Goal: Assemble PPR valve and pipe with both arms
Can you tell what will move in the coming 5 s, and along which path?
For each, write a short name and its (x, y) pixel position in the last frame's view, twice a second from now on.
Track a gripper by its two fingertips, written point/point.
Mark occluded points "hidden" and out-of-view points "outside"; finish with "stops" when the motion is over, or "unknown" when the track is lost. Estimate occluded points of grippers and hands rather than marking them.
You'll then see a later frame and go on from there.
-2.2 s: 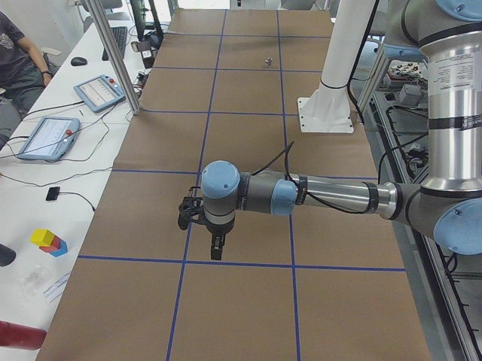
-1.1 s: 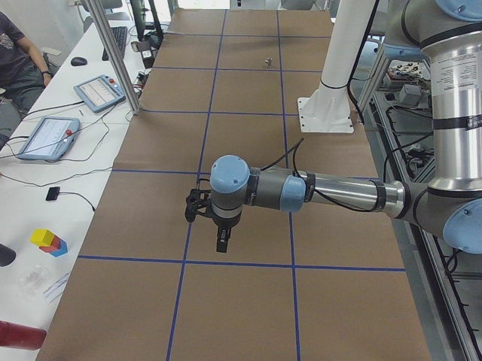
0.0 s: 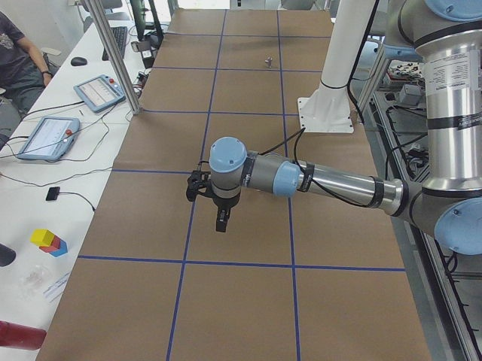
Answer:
white and brass PPR valve: hidden hidden (259, 181) (259, 181) (259, 181) (259, 181) (259, 181) (259, 181) (257, 172) (253, 159) (241, 137)
robot's left gripper: (222, 228)/(228, 203) (230, 204)/(233, 182) (247, 181)/(248, 163) (254, 179)/(256, 162) (255, 182)/(257, 165) (256, 183)/(258, 168) (257, 183)/(258, 171) (257, 183)/(259, 172) (259, 181)/(260, 173) (255, 161)/(255, 155) (240, 121)/(241, 116)

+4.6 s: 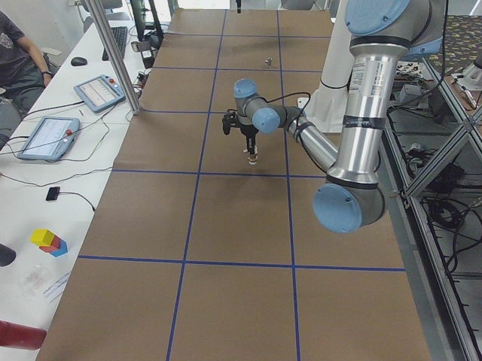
white and brass PPR valve: (252, 156) (237, 131) (222, 107) (215, 98) (215, 101) (216, 103) (218, 104) (220, 105) (222, 105) stops
robot's left gripper: (252, 151)/(252, 145) (236, 115)/(236, 110) (219, 96)/(219, 91) (215, 96)/(215, 91) (215, 99)/(215, 95) (216, 100)/(216, 96) (217, 101)/(217, 97) (221, 103)/(221, 98) (223, 103)/(223, 99) stops

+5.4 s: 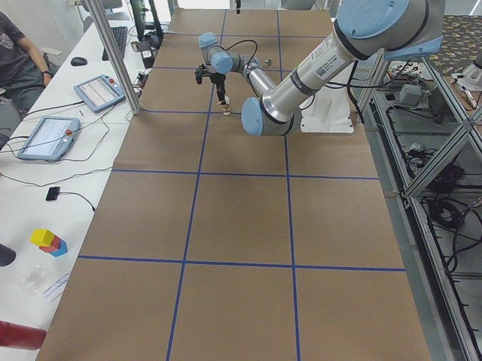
robot's left gripper: (225, 104)/(225, 93) (232, 98)/(232, 86) (236, 108)/(236, 94) (230, 115)/(231, 100) (228, 119)/(230, 105) stops
robot's right gripper: (240, 13)/(238, 7) (242, 19)/(240, 13) (244, 29)/(242, 23) (251, 39)/(253, 33) (264, 50)/(265, 44) (270, 56)/(271, 49) (272, 60)/(273, 53) (272, 62)/(272, 56) stops

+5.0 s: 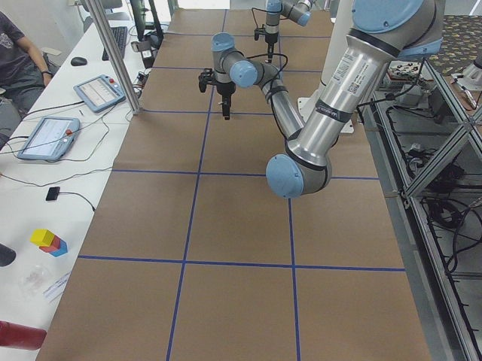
robot's left gripper: (227, 120)/(229, 105) (227, 119)/(229, 105) (225, 129)/(229, 115) (217, 140)/(223, 126) stops
robot's right gripper: (271, 62)/(271, 59) (266, 60)/(267, 58) (246, 69)/(247, 67) (231, 82)/(233, 79) (223, 89)/(225, 87) stops

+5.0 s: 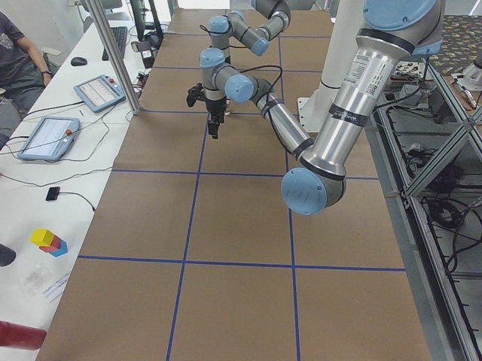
robot's left gripper: (215, 139)/(222, 124) (215, 138)/(222, 124) (215, 138)/(221, 123) (216, 136)/(222, 122) (217, 136)/(222, 121) (217, 135)/(223, 120) (218, 135)/(223, 120) (218, 134)/(223, 119) (217, 131)/(223, 116) (215, 143)/(222, 128) (213, 168)/(224, 152)
robot's right gripper: (225, 93)/(227, 90) (225, 93)/(228, 90) (225, 94)/(228, 91) (225, 94)/(228, 91) (225, 95)/(227, 92) (225, 95)/(228, 92) (225, 96)/(228, 92) (222, 96)/(230, 87) (225, 86)/(233, 78) (232, 62)/(237, 54) (239, 40)/(240, 32)

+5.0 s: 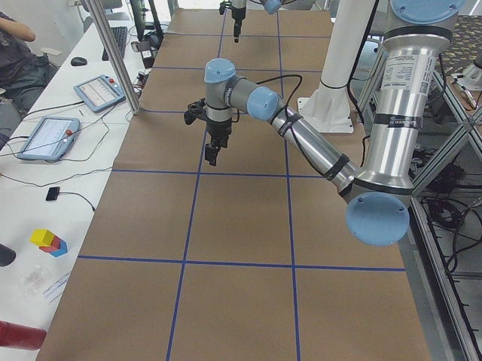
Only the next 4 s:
robot's left gripper: (213, 169)/(224, 152) (215, 187)/(228, 169) (216, 195)/(229, 175) (214, 215)/(223, 191) (214, 240)/(223, 215) (215, 252)/(224, 226) (212, 255)/(222, 229) (207, 256)/(219, 231) (205, 254)/(217, 230)
robot's right gripper: (239, 39)/(241, 31) (242, 23)/(242, 15) (242, 13)/(242, 6) stops

